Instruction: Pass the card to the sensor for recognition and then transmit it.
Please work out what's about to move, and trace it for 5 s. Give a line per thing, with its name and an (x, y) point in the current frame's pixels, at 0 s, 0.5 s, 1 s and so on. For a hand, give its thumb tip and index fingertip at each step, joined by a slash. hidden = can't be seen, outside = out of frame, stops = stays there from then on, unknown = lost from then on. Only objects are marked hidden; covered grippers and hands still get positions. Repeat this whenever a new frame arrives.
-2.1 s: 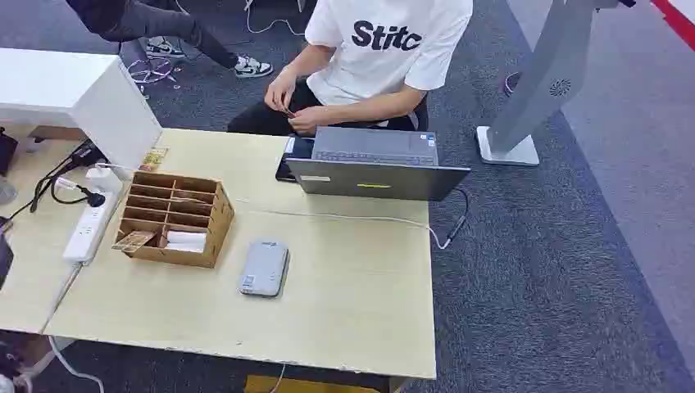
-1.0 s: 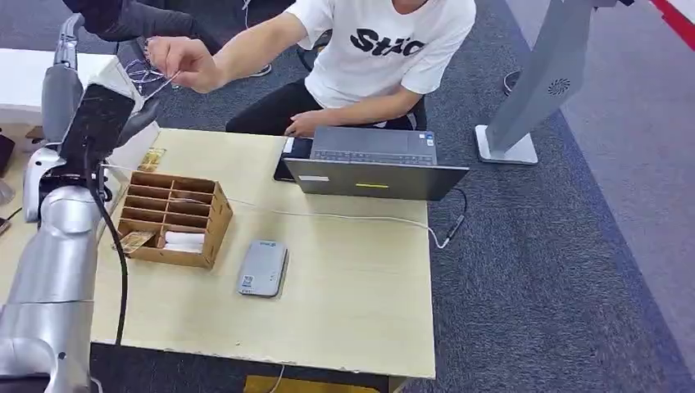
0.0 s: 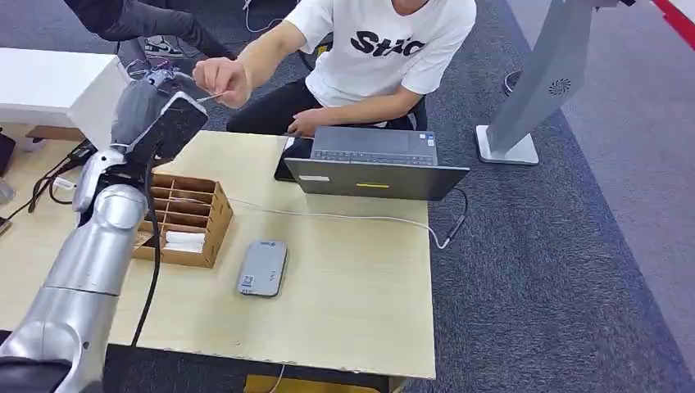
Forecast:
gold patterned card: (202, 100) (185, 100) (197, 116) (220, 142) (249, 201) (241, 216) (236, 220) (238, 229) (247, 233) (256, 232) (263, 232)
robot hand: (189, 97)/(180, 80) (169, 104)/(164, 87) (180, 118)/(173, 100) (213, 148)/(200, 127) (245, 207)/(237, 187) (238, 222)/(233, 203) (234, 226)/(230, 208) (236, 236)/(233, 218) (245, 239)/(242, 223) (254, 237)/(252, 221) (261, 238)/(259, 221)
human hand on the left: (220, 99)/(217, 92) (242, 141)/(235, 147) (212, 156)/(205, 158) stops

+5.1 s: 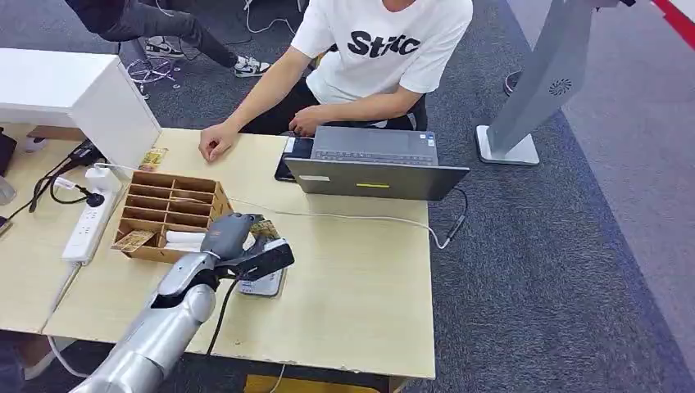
gold patterned card: (264, 232) (266, 233) (266, 234) (266, 235) (264, 249) (264, 251) (221, 186) (185, 131) (181, 127) stops
robot hand: (262, 239)/(261, 221) (264, 240)/(262, 224) (264, 240)/(262, 224) (264, 240)/(262, 224) (262, 255)/(260, 240) (262, 257)/(260, 242) (220, 192)/(214, 175) (185, 138)/(175, 119) (180, 134)/(171, 114) stops
human hand on the left: (211, 160)/(205, 158) (211, 160)/(205, 158) (211, 160)/(205, 158) (211, 160)/(205, 158) (212, 160)/(206, 158) (212, 160)/(206, 158) (206, 145)/(199, 143) (194, 125)/(193, 132) (194, 122)/(199, 136) stops
background human hand: outside outside outside outside outside outside outside outside outside (163, 5)/(155, 13) (153, 38)/(147, 43)

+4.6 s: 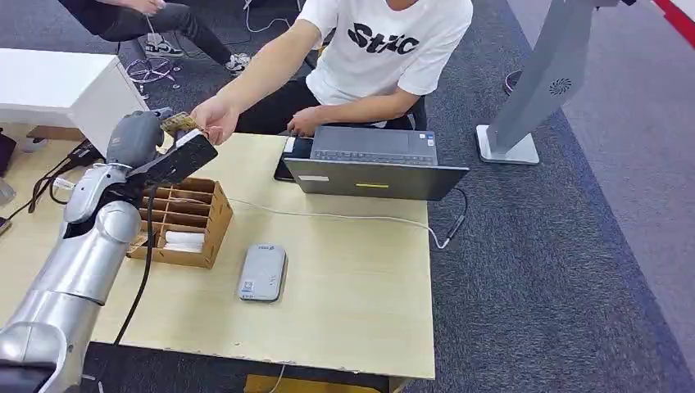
gold patterned card: (180, 126) (180, 125) (199, 117) (216, 138) (232, 155) stops
robot hand: (179, 134)/(170, 114) (179, 134)/(170, 114) (180, 132)/(156, 58) (184, 140)/(166, 74) (185, 150)/(171, 97) (178, 162)/(162, 124) (176, 173)/(161, 135) (180, 190)/(165, 154) (187, 203)/(173, 169) (182, 204)/(177, 186) (180, 203)/(180, 192)
human hand on the left: (194, 122)/(200, 136) (195, 122)/(201, 136) (203, 116)/(206, 131) (213, 137)/(209, 144) (221, 156)/(210, 156) (219, 162)/(210, 161) (218, 162)/(210, 161) (224, 161)/(213, 160) (237, 160)/(221, 160) (231, 162)/(219, 161) (228, 163)/(218, 162)
background human hand: (163, 5)/(155, 13) (151, 46)/(146, 51) (134, 59)/(128, 65) (140, 53)/(135, 58) (146, 47)/(142, 52) (150, 47)/(146, 53) (153, 47)/(149, 53) stops

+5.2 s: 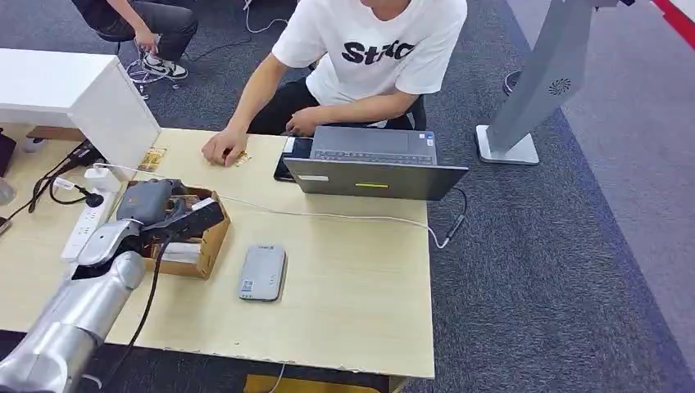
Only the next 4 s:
gold patterned card: (185, 202) (185, 202) (170, 185) (155, 164) (118, 112) (101, 89) (125, 97) (170, 147) (187, 192)
robot hand: (179, 203)/(180, 192) (179, 203)/(180, 192) (165, 182)/(167, 171) (150, 160)/(151, 150) (112, 109)/(110, 98) (95, 86)/(93, 73) (105, 84)/(85, 41) (123, 113)/(78, 28) (127, 152)/(87, 71)
human hand on the left: (228, 163)/(218, 162) (227, 163)/(218, 162) (227, 163)/(218, 162) (211, 153)/(204, 155) (144, 107)/(144, 124) (124, 78)/(122, 95) (130, 87)/(129, 94) (166, 136)/(161, 137) (189, 180)/(181, 190)

